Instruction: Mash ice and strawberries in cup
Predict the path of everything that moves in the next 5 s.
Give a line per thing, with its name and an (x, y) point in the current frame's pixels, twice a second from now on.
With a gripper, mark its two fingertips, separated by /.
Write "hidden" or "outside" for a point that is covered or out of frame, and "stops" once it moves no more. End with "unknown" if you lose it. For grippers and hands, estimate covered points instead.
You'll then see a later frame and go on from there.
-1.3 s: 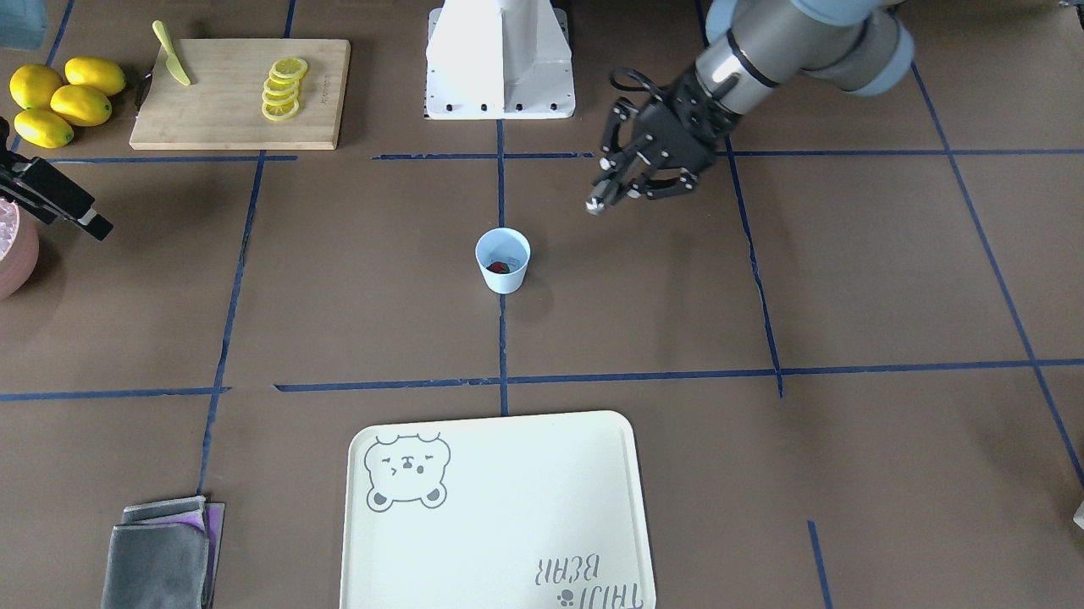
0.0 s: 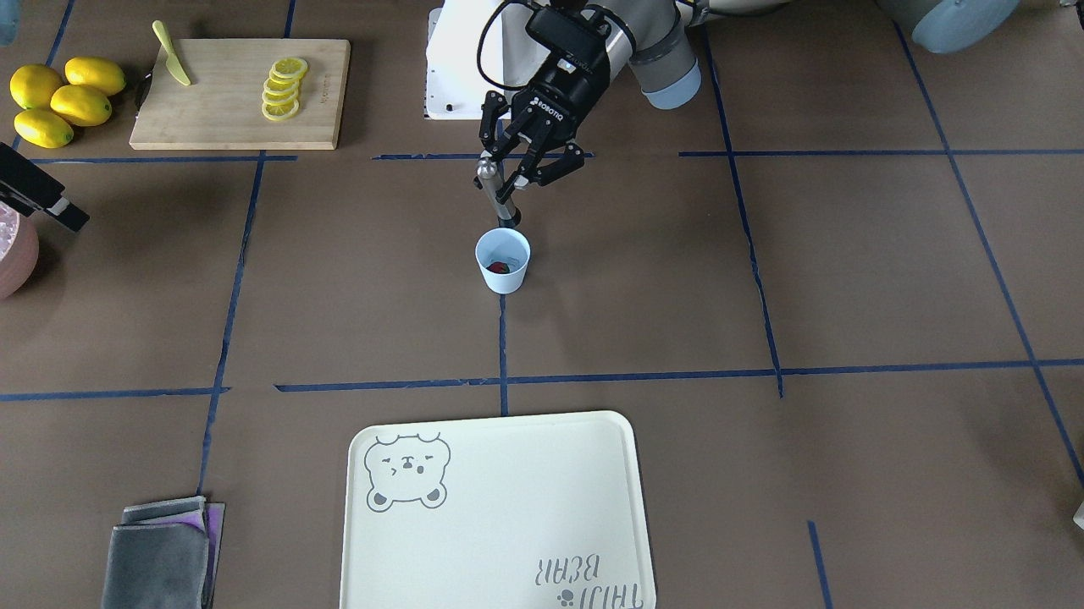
steel muddler with black tip: (498, 195) (496, 206) (494, 217) (493, 228) (494, 235) (494, 241) (516, 214) (549, 171) (674, 213) (799, 255) (882, 277)
robot's left gripper: (495, 205)/(476, 192) (481, 208)/(461, 195) (485, 225)/(466, 213) (490, 238)/(471, 227) (490, 254)/(471, 243) (490, 258)/(471, 247) (459, 229)/(440, 217) (539, 182)/(518, 176) (643, 224)/(621, 220) (782, 285)/(759, 279) (928, 297)/(906, 295)

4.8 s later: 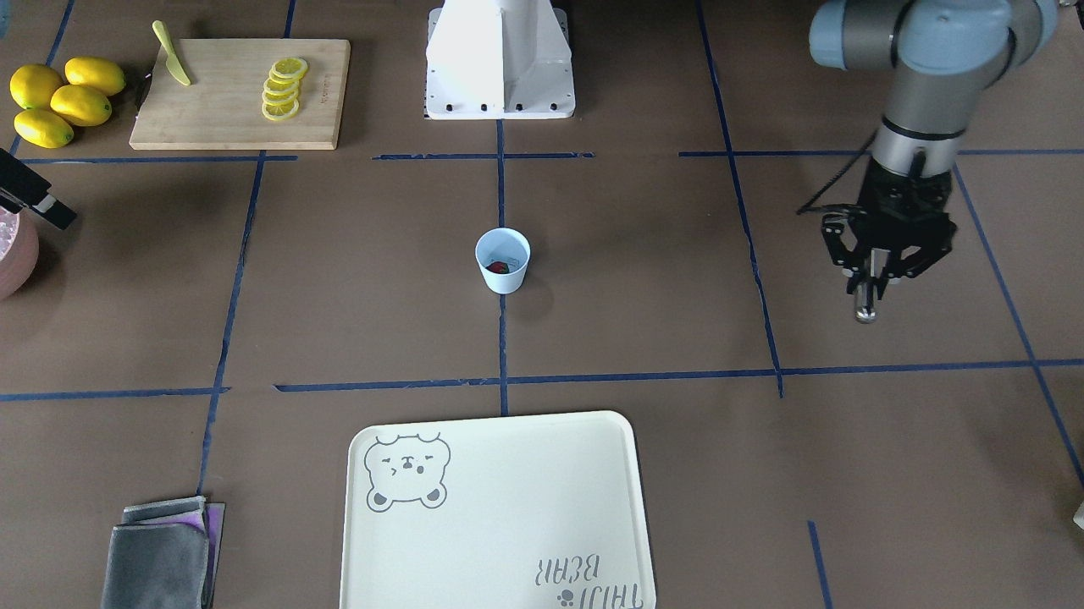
steel muddler with black tip: (865, 277) (901, 277) (937, 277) (966, 277) stops
robot's left gripper: (871, 298)/(848, 294) (958, 300)/(938, 300) (974, 308)/(955, 310) (979, 303)/(959, 304) (1021, 296)/(965, 299) outside/(1054, 278) outside outside outside outside outside
robot's right gripper: (71, 223)/(24, 210) (70, 223)/(23, 210) (70, 222)/(22, 209) (69, 222)/(22, 208) (64, 222)/(17, 209) (1, 227)/outside outside outside outside stops

